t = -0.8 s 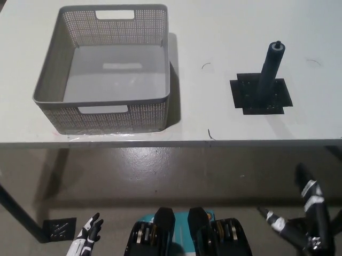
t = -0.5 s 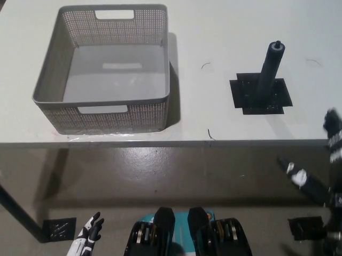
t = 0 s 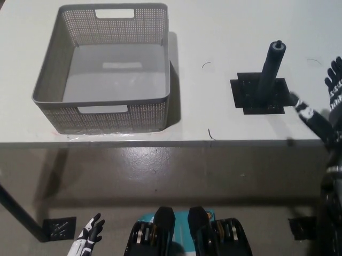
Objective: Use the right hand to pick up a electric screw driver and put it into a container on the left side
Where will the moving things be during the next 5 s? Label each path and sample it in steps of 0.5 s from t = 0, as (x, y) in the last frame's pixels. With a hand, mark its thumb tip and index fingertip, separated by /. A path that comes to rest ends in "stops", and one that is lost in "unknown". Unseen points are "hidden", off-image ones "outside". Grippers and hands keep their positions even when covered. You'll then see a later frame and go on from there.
black cylindrical electric screwdriver: (270, 73) (270, 73) (270, 73) (270, 73) (270, 70) (275, 68) (276, 67) (249, 29) (196, 18) (142, 14) (112, 11)
left robot hand: (100, 214)/(104, 221) (102, 215)/(106, 222) (103, 216)/(107, 223) (105, 216)/(109, 223) (107, 215)/(111, 221) (108, 208)/(112, 215) (107, 209)/(112, 215) (107, 210)/(112, 217) (110, 214)/(116, 223) (113, 217)/(121, 230) (116, 216)/(126, 233)
right robot hand: (291, 94)/(339, 58) (281, 73)/(320, 51) (269, 75)/(296, 59) (257, 75)/(277, 65) (248, 61)/(276, 57) (264, 58)/(276, 51) (266, 58)/(278, 49) (234, 12)/(253, 10) (178, 0)/(198, 0) (122, 0)/(141, 0) (89, 0)/(110, 0)

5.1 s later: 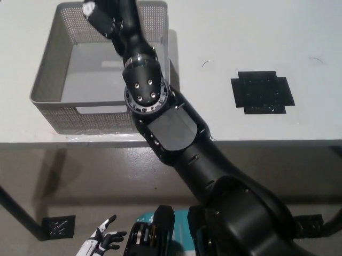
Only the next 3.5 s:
black cylindrical electric screwdriver: (111, 17) (129, 64) (137, 63) (136, 77) (107, 89) (94, 63) (106, 66) (127, 78)
left robot hand: (115, 215)/(126, 233) (118, 212)/(128, 230) (126, 217)/(134, 234) (132, 222)/(137, 239) (132, 222)/(137, 240) (128, 222)/(135, 240) (124, 236)/(132, 248) (116, 240)/(120, 248)
right robot hand: (89, 0)/(108, 0) (118, 56)/(128, 38) (125, 53)/(136, 37) (117, 47)/(133, 18) (123, 43)/(144, 14) (165, 7)/(201, 2) (233, 50)/(275, 11) (255, 161)/(284, 130)

